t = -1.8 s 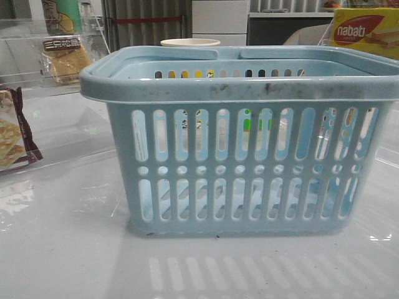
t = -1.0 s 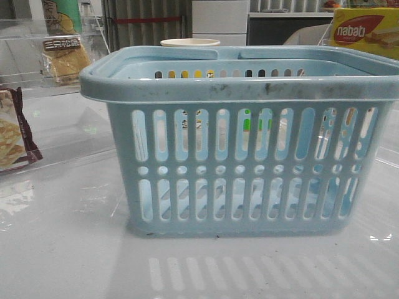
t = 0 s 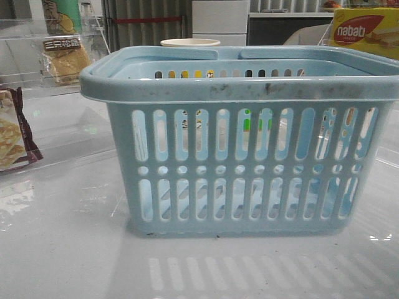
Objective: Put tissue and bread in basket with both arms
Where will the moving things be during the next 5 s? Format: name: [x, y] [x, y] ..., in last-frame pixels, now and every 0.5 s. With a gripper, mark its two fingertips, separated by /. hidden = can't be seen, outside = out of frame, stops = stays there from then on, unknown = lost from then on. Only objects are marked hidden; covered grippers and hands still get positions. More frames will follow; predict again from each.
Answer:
black tissue pack: hidden hidden hidden hidden hidden hidden hidden hidden [291, 75] [296, 121] [301, 168]

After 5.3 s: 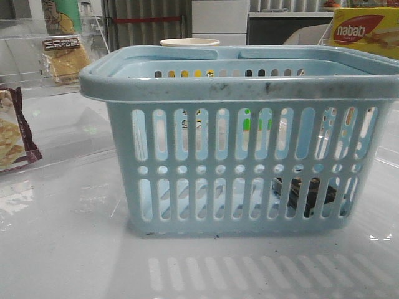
bread in clear wrapper: [65, 57] [65, 57] [65, 57] [65, 57] [65, 57] [56, 38] [41, 6] hidden [226, 47] [223, 87] [220, 127]
left gripper: outside outside outside [47, 47]/[47, 10] [64, 58]/[67, 27] outside outside outside [204, 40]/[214, 30] outside outside

